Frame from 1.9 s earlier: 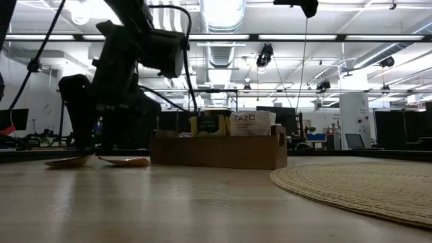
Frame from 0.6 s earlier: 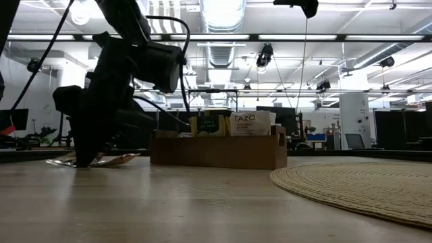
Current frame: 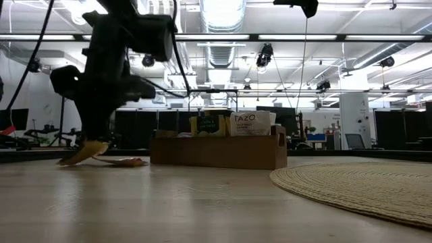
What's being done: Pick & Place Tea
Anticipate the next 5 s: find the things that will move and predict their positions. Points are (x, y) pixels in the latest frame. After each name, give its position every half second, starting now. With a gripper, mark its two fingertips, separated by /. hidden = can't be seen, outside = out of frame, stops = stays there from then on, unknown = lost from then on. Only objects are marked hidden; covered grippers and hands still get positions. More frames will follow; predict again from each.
yellow-orange tea packet: (84, 153) (108, 154) (133, 156) (148, 157) stops
robot's left gripper: (94, 137)/(94, 137) (110, 101)/(110, 101) (140, 89)/(140, 89) (156, 80)/(156, 80) (151, 82)/(163, 71) (148, 71)/(160, 59) (155, 80)/(163, 69) (163, 81)/(168, 69) (170, 76)/(178, 63) (163, 80)/(180, 55) (160, 66)/(177, 47)
robot's right gripper: outside/(272, 2) outside/(272, 2) outside/(272, 2) outside/(272, 2) outside/(273, 3) (282, 7)/(281, 16) (282, 6)/(282, 16) outside/(290, 8) outside/(292, 3) stops

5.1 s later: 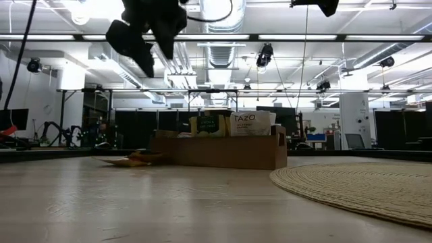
yellow-orange tea packet: (148, 157) (148, 157) (148, 157) (148, 157) (148, 158) (150, 154) (152, 148) (157, 119) (162, 86) (167, 52) (126, 112)
yellow-orange tea packet: (123, 162) (123, 162) (123, 162) (123, 162) (123, 162) (128, 158) (136, 151) (145, 123) (154, 90) (163, 57) (116, 118)
robot's left gripper: (153, 74)/(170, 59) (149, 117)/(167, 115) (137, 138)/(149, 147) (140, 142)/(150, 151) (139, 152)/(147, 164) (137, 158)/(141, 164) (148, 155)/(148, 155) (147, 125)/(147, 125) (174, 66)/(174, 66) (174, 46)/(174, 46) (135, 110)/(135, 110)

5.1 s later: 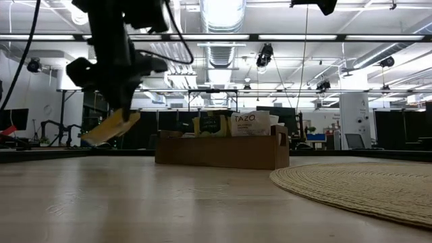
yellow-orange tea packet: (117, 124) (90, 152) (96, 158) (101, 158) (121, 143) (162, 113) (195, 92) (197, 94) (182, 101) (185, 122) (185, 133)
yellow-orange tea packet: (107, 130) (76, 156) (75, 161) (76, 163) stops
robot's left gripper: (127, 118)/(127, 118) (96, 152)/(96, 152) (103, 158)/(108, 158) (103, 157)/(107, 157) (114, 140)/(114, 140) (170, 90)/(170, 90) (203, 73)/(203, 73) (203, 71)/(203, 71) (184, 85)/(184, 85) (187, 107)/(187, 107) (190, 110)/(193, 109)

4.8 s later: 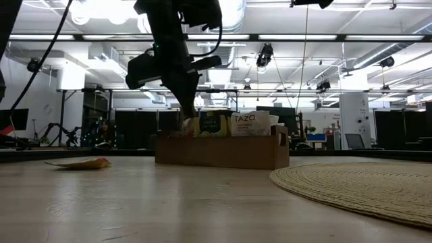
robot's left gripper: (190, 110)/(190, 110) (186, 112)/(192, 109) (190, 99)/(199, 95) (172, 79)/(181, 74) (101, 81)/(115, 77) (66, 98)/(88, 92) (39, 137)/(65, 135) (52, 149)/(72, 149) (60, 163)/(76, 166) (61, 141)/(82, 139) (48, 117)/(80, 112)
robot's right gripper: outside/(293, 4) outside/(295, 1) outside/(298, 1) outside/(298, 2) outside/(299, 5) outside/(299, 6) (298, 1)/(299, 10) (292, 10)/(294, 18) (291, 11)/(293, 19) (290, 9)/(292, 18) (287, 5)/(289, 13)

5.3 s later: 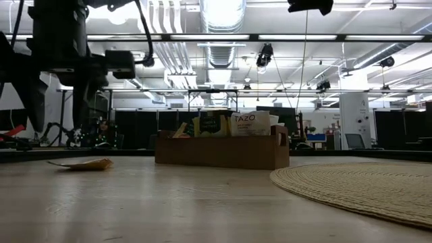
yellow-orange tea packet: (82, 165) (82, 165) (82, 165) (82, 165) (82, 165) (82, 165) (82, 165) (80, 165) (79, 164) (86, 164) (102, 164)
robot's left gripper: (43, 126)/(77, 124) (105, 117)/(133, 108) (114, 102)/(140, 94) (80, 62)/(105, 60) (49, 127)/(82, 130) (40, 133)/(73, 136) (32, 155)/(66, 156) (29, 175)/(64, 173) (31, 181)/(47, 181) (42, 180)/(42, 180) (65, 153)/(65, 153)
robot's right gripper: (286, 3)/(287, 11) (286, 3)/(287, 9) outside/(285, 3) outside outside outside outside outside stops

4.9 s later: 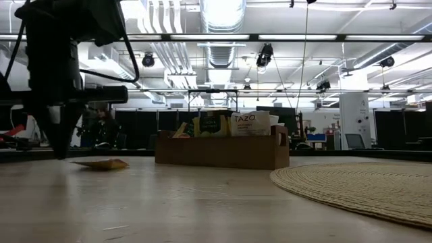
yellow-orange tea packet: (101, 164) (110, 163) (131, 163) (131, 163) (131, 163) (131, 163) (130, 163) (129, 162) (129, 152) (137, 129) (155, 97)
robot's left gripper: (65, 155)/(65, 155) (81, 144)/(81, 144) (117, 111)/(117, 111) (103, 121)/(122, 115) (103, 131)/(131, 124) (104, 150)/(132, 148) (97, 160)/(125, 160) (100, 169)/(125, 169) (107, 181)/(107, 181) (117, 128)/(117, 128) (152, 90)/(152, 90)

